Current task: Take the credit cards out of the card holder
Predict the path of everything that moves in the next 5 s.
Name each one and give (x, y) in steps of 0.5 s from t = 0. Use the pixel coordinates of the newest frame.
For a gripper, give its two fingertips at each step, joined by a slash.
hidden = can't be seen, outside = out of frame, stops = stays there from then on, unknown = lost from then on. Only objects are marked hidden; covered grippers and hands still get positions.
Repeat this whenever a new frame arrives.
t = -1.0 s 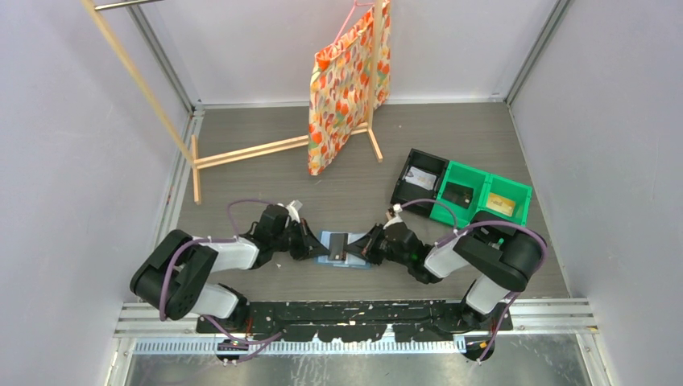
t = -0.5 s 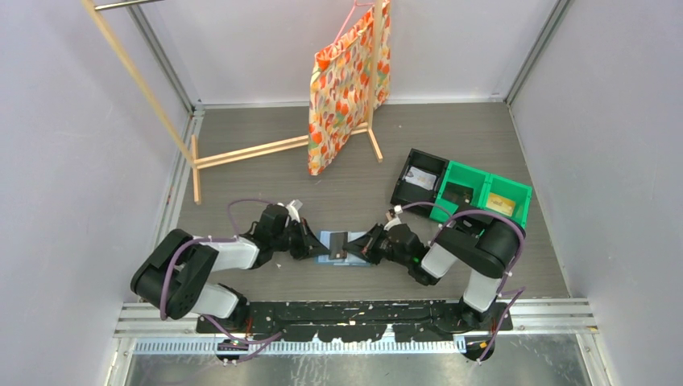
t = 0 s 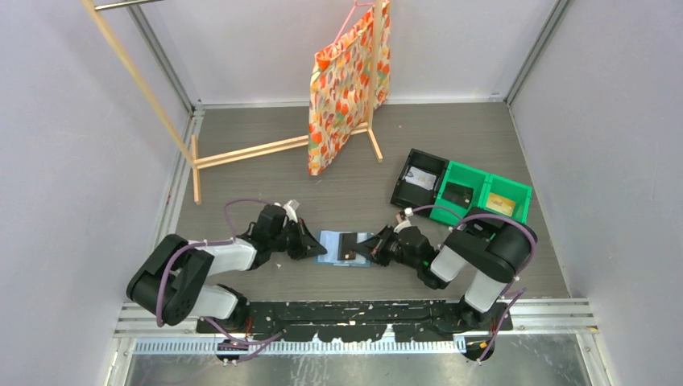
blue card holder: (345, 248) (343, 251) (342, 251) (336, 253) (329, 256) stops
black credit card: (348, 246) (362, 225) (440, 201) (453, 192) hidden hidden hidden (458, 194) stops
robot's left gripper: (325, 249)/(325, 249) (321, 252)/(321, 251) (321, 252)/(322, 251) (316, 254)/(316, 253) (309, 257)/(309, 257) (307, 260)/(307, 260) (306, 261)/(306, 261) (307, 257)/(307, 257) stops
robot's right gripper: (354, 246)/(354, 246) (369, 226)/(369, 226) (445, 205)/(445, 205) (467, 188)/(467, 188) (470, 187)/(470, 187) (462, 184)/(461, 192) (464, 179)/(461, 201) (402, 183)/(414, 194) (338, 263)/(351, 262) (333, 254)/(335, 254) (315, 251)/(322, 251)

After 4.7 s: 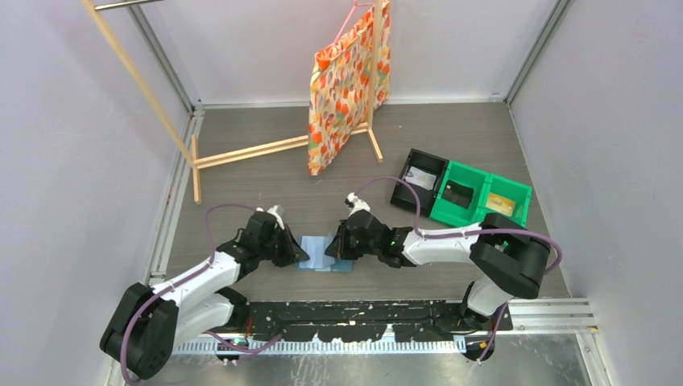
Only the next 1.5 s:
robot's left gripper: (307, 256)/(308, 256) (307, 256)/(307, 256) (292, 240)/(298, 238) (281, 235)/(291, 232)
robot's right gripper: (327, 252)/(327, 252) (311, 250)/(321, 250) (332, 228)/(346, 230) (387, 214)/(417, 221)

